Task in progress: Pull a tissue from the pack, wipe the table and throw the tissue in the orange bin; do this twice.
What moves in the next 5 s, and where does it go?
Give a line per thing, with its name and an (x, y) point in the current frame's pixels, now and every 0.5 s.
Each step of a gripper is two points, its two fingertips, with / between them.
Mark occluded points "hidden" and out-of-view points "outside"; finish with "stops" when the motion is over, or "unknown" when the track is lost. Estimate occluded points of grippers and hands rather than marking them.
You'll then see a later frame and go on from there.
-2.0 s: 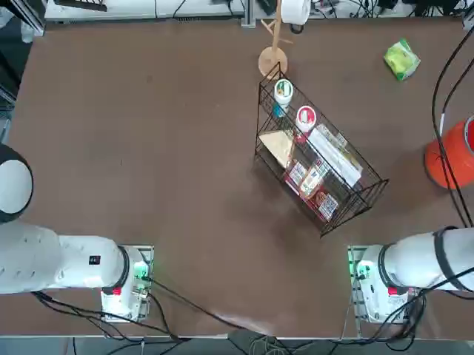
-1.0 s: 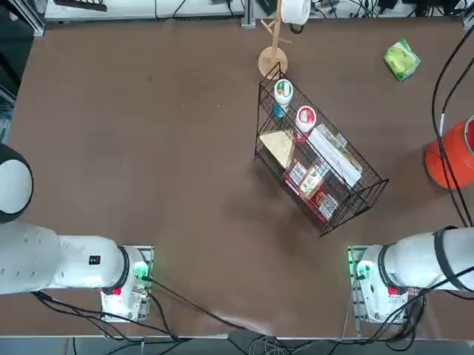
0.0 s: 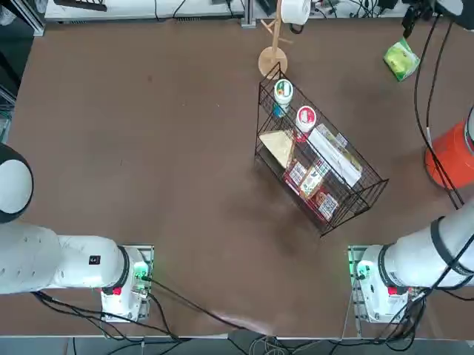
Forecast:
right gripper: (404, 36)/(407, 38) (401, 44)/(405, 45) (398, 51)/(402, 53) (397, 57)/(401, 58) (399, 59)/(402, 60) (399, 58)/(403, 60) (399, 58)/(402, 60) (400, 58)/(401, 59) (400, 58)/(401, 58) (411, 48)/(413, 49) (422, 38)/(424, 39)

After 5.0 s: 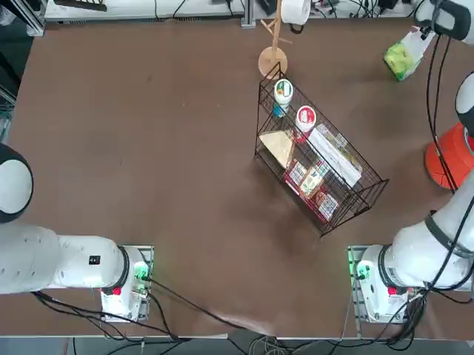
white tissue: (416, 44) (412, 47) (399, 59) (386, 75) (374, 93) (362, 111) (354, 123) (351, 128) (347, 134) (347, 136) (347, 138)
right gripper: (422, 38)/(424, 39) (415, 43)/(417, 43) (402, 59)/(404, 60) (387, 77)/(389, 78) (375, 88)/(377, 89) (362, 100)/(364, 101) (354, 111)/(356, 112) (350, 121)/(351, 122) (345, 131)/(347, 132) (344, 135)/(346, 135) (343, 136)/(345, 137)

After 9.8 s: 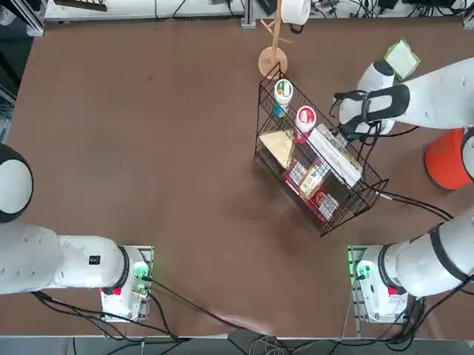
white tissue: hidden hidden hidden hidden hidden (341, 135) (350, 129) (370, 114) (393, 100) (430, 83) (456, 94)
right gripper: (338, 139)/(339, 140) (338, 141)/(339, 142) (337, 141)/(338, 142) (334, 136)/(335, 137) (334, 131)/(335, 132) (341, 125)/(342, 126) (353, 116)/(354, 117) (374, 99)/(375, 101) (401, 83)/(403, 84) (440, 69)/(442, 70) outside

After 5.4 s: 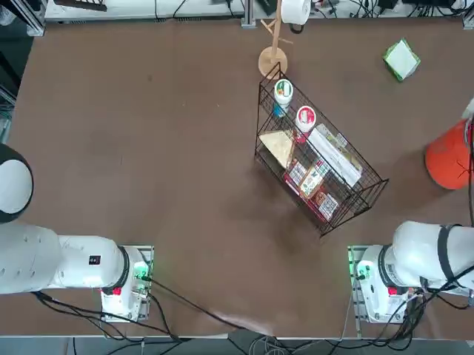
right gripper: outside outside outside outside outside outside outside outside (447, 58)/(450, 61) (424, 50)/(428, 53) (411, 50)/(414, 53)

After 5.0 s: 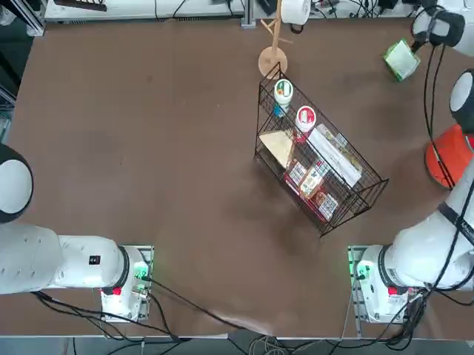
right gripper: (411, 50)/(414, 53) (400, 49)/(403, 52) (394, 50)/(397, 53) (396, 50)/(399, 53) (396, 52)/(399, 55) (394, 54)/(397, 57) (395, 55)/(397, 57) (397, 55)/(398, 56) (398, 53)/(400, 55) (400, 51)/(401, 53) (401, 50)/(402, 51)

